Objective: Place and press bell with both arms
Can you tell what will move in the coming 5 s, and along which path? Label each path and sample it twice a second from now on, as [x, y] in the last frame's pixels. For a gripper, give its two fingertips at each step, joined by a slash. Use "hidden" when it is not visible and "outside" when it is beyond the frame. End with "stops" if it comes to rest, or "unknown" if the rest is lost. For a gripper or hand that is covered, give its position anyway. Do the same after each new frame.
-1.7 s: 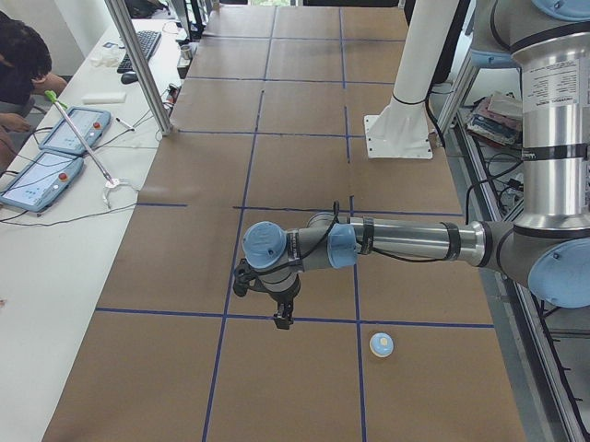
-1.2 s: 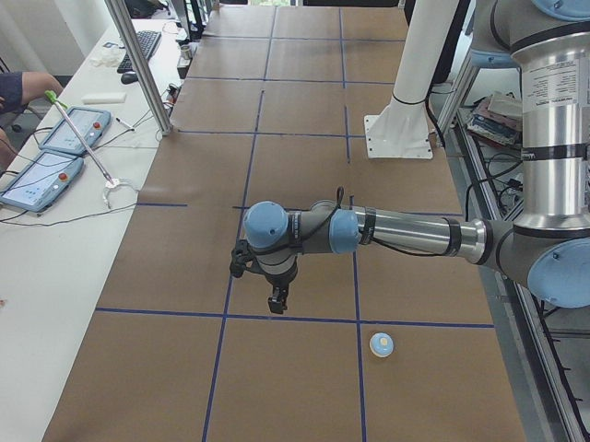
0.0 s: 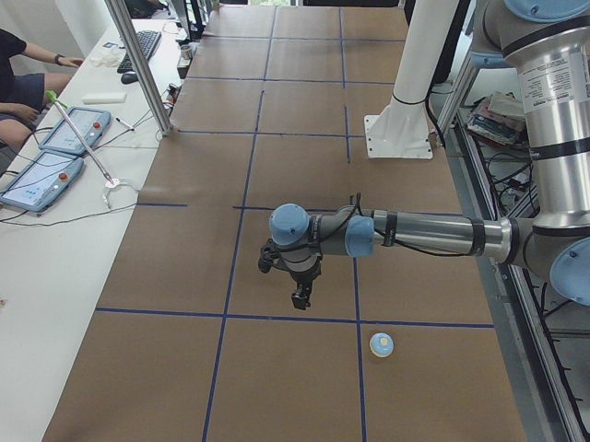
small blue bell: [382, 344] [382, 344] [382, 344] [382, 344] [382, 344] [382, 344] [382, 344] [381, 345] [376, 340] [345, 307] [314, 274]
robot's left gripper: [307, 305]/[317, 276] [350, 329]/[358, 299] [371, 356]/[379, 325] [381, 361]/[385, 330] [381, 357]/[386, 326] [377, 355]/[382, 325] [379, 359]/[385, 330] [382, 362]/[387, 333] [381, 356]/[385, 335] [362, 326]/[368, 307] [318, 288]/[324, 270]

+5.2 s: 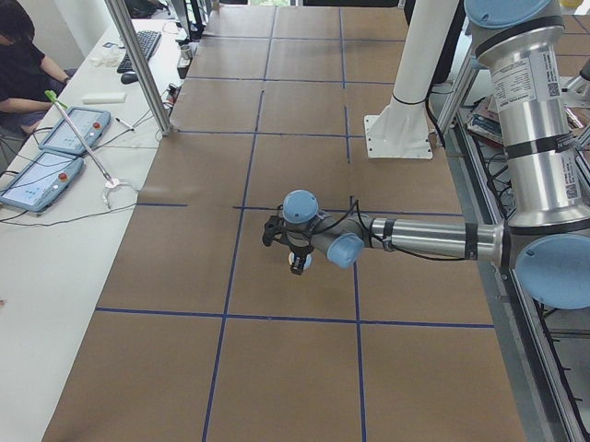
small blue bell: [301, 260] [285, 213] [276, 165] [274, 142] [275, 132] [275, 133] [276, 134] [277, 134] hidden hidden [277, 134]
robot's left gripper: [300, 270]/[305, 253] [279, 217]/[283, 201] [278, 169]/[280, 158] [273, 143]/[274, 134] [276, 138]/[277, 129] [279, 139]/[280, 130] [277, 136]/[278, 123] [261, 142]/[263, 127] [252, 177]/[258, 160] [241, 240]/[252, 218] [254, 290]/[265, 261]
robot's right gripper: [308, 9]/[307, 2] [308, 9]/[307, 2] [307, 9]/[306, 2] [307, 9]/[306, 2] [307, 9]/[306, 2] [307, 9]/[307, 2] [307, 9]/[306, 2] [306, 8]/[305, 1] [302, 7]/outside [297, 7]/[295, 0] [282, 22]/[281, 15]

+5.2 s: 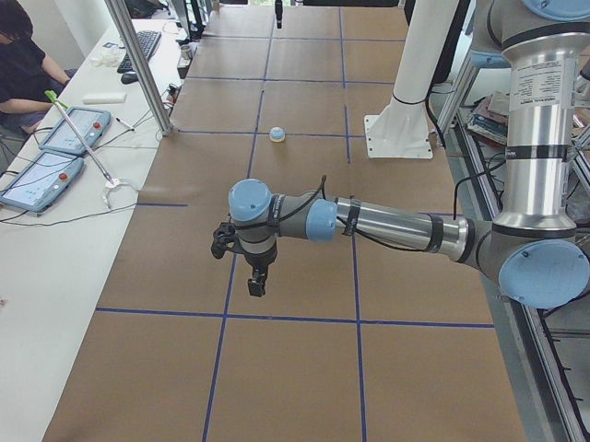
robot's left gripper: [261, 293]/[270, 263] [272, 297]/[279, 266] [272, 296]/[279, 266] [272, 296]/[279, 266] [272, 296]/[279, 266] [272, 296]/[279, 266] [272, 296]/[279, 266] [272, 296]/[279, 266] [273, 298]/[280, 268] [280, 309]/[286, 278] [287, 317]/[291, 285]
robot's right gripper: [279, 32]/[278, 26] [279, 71]/[280, 63] [279, 107]/[280, 102] [274, 123]/[274, 123] [274, 127]/[274, 127] [276, 129]/[276, 129] [276, 130]/[276, 130] [275, 128]/[275, 128] [267, 119]/[268, 116] [254, 88]/[257, 79] [261, 54]/[259, 45]

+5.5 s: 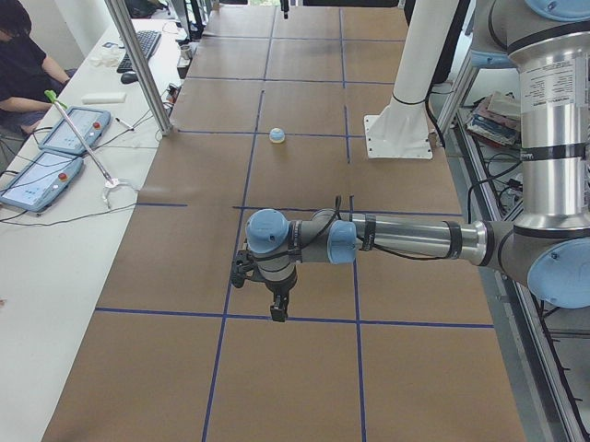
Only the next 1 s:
robot's right gripper: [285, 24]/[282, 17] [303, 17]/[301, 10] [304, 17]/[303, 10]

